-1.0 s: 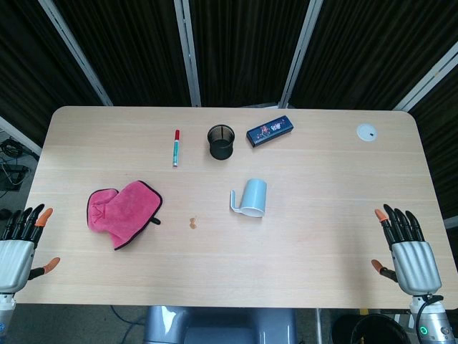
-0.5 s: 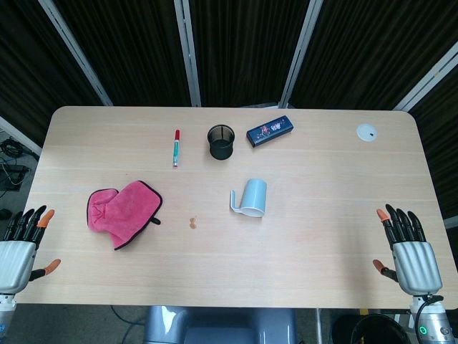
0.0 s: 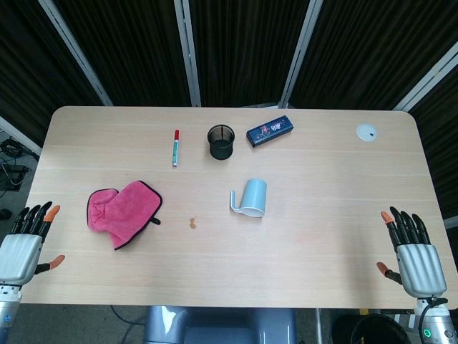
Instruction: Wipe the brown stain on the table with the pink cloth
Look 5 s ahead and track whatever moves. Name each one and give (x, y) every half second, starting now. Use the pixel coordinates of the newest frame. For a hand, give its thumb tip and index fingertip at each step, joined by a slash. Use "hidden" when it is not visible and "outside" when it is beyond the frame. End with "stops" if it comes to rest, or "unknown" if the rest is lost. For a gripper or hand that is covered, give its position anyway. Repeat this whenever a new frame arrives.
pink cloth: (125, 212) (125, 212) (125, 214) (127, 216) (167, 207) (210, 217) (213, 226) (189, 216) (175, 208) (199, 226) (202, 230)
left hand: (64, 256)/(59, 206) (83, 238)/(83, 191) (102, 232)/(105, 198) (112, 232)/(112, 217) (149, 225)/(152, 208) (190, 232)/(196, 215) (196, 237)/(201, 223) (173, 227)/(178, 213) (158, 220)/(163, 206) (184, 237)/(189, 223) (187, 242)/(192, 227)

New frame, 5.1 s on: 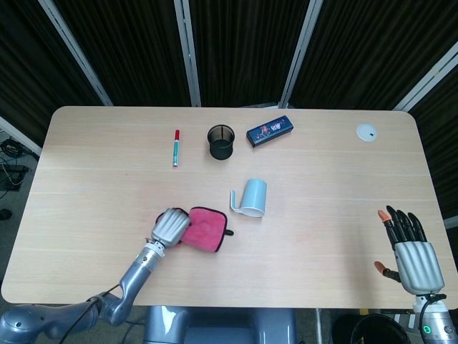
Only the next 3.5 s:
pink cloth: (198, 228) (163, 209) (194, 222) (209, 231) (193, 219) (145, 199) (132, 205) (130, 208)
left hand: (182, 239)/(188, 225) (146, 221)/(150, 207) (177, 234)/(182, 219) (192, 241)/(198, 225) (177, 231)/(183, 214) (127, 210)/(132, 192) (110, 209)/(108, 165) (67, 242)/(52, 194)
right hand: (375, 262)/(379, 211) (371, 264)/(373, 212) (371, 263)/(373, 211) (369, 263)/(371, 212) (367, 264)/(368, 212) (364, 264)/(362, 214) (362, 265)/(360, 215) (359, 264)/(357, 214)

